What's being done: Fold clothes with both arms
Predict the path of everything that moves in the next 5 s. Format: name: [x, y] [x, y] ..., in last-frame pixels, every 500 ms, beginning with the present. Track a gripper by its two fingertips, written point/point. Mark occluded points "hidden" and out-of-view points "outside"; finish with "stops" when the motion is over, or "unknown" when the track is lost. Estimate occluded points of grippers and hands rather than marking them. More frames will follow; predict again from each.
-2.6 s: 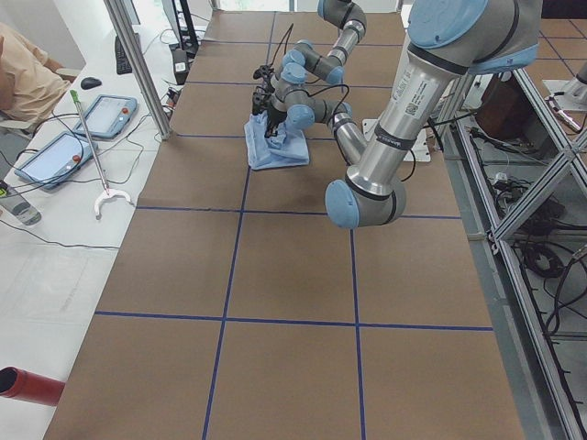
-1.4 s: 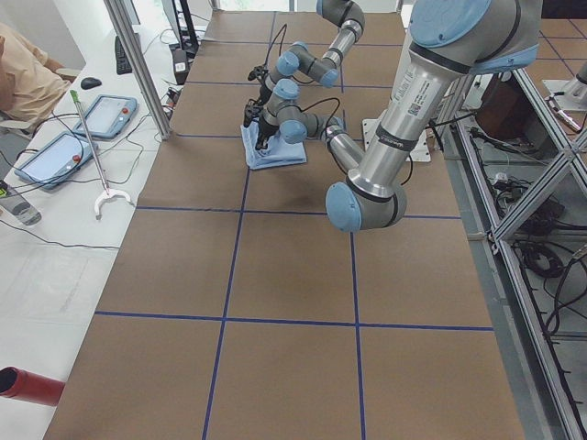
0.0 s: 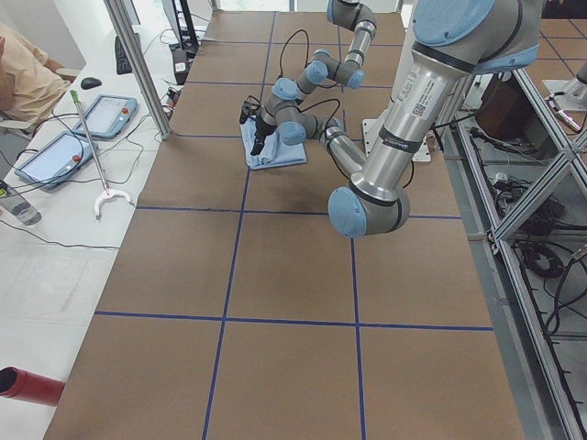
robot's left gripper: [253, 155]/[257, 137] [253, 155]/[257, 137] [253, 154]/[257, 137] [253, 154]/[257, 137] [253, 154]/[257, 137] [253, 154]/[257, 137] [254, 154]/[257, 137] [257, 161]/[261, 144] [269, 159]/[270, 145] [271, 157]/[271, 150] [266, 154]/[267, 152]
robot's right gripper: [274, 122]/[277, 112] [273, 122]/[276, 112] [271, 116]/[271, 114] [259, 107]/[259, 107] [246, 109]/[246, 108] [239, 112]/[239, 112] [234, 116]/[237, 110] [224, 108]/[230, 96] [225, 103]/[231, 91] stops

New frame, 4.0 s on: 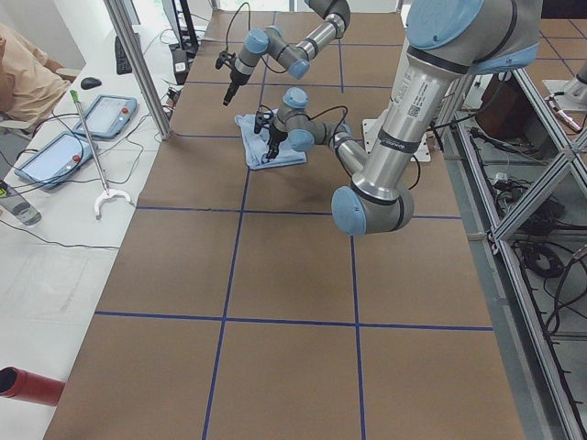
robot's left gripper: [268, 159]/[270, 145] [271, 157]/[271, 150] [266, 154]/[267, 152] [254, 156]/[254, 156] [239, 169]/[239, 169] [229, 169]/[232, 159] [222, 176]/[231, 158] stops
robot's right gripper: [225, 103]/[231, 91] [225, 103]/[232, 91] [226, 104]/[233, 91] [227, 102]/[234, 90] [231, 100]/[237, 88] [231, 102]/[238, 90] [252, 118]/[258, 106] [263, 129]/[268, 117] [263, 135]/[267, 124] [265, 137]/[269, 128] [265, 134]/[266, 131]

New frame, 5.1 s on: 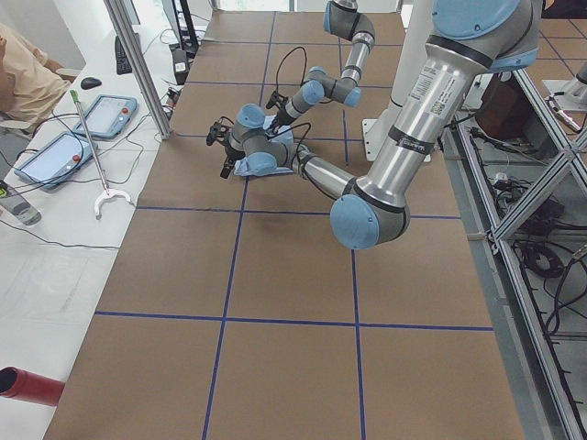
robot's left gripper: [224, 177]/[232, 159] [224, 176]/[232, 159] [224, 176]/[232, 158] [224, 176]/[233, 158] [225, 174]/[233, 156] [243, 165]/[246, 145] [261, 161]/[260, 145] [260, 158]/[259, 151] [244, 157]/[244, 157] [228, 166]/[228, 166] [220, 166]/[223, 153]
robot's right gripper: [265, 133]/[265, 132] [254, 123]/[254, 123] [235, 116]/[235, 116] [226, 118]/[226, 118] [212, 108]/[214, 105] [204, 103]/[212, 92] [206, 99]/[214, 89] [207, 100]/[215, 89] [208, 100]/[216, 90] stops

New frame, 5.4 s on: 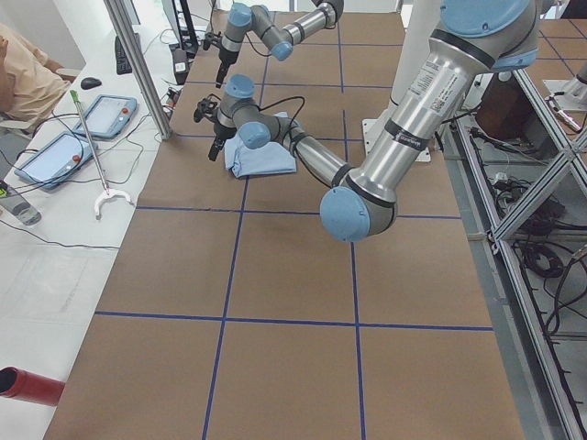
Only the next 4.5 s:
robot's left gripper: [213, 161]/[222, 144] [198, 173]/[216, 158] [208, 237]/[228, 215] [243, 293]/[255, 264] [275, 311]/[282, 279] [260, 301]/[272, 271] [267, 308]/[278, 278] [273, 315]/[282, 283] stops
robot's right gripper: [217, 88]/[223, 77] [231, 33]/[231, 22] [265, 13]/[262, 4] [289, 14]/[288, 6] [296, 14]/[296, 7] stops

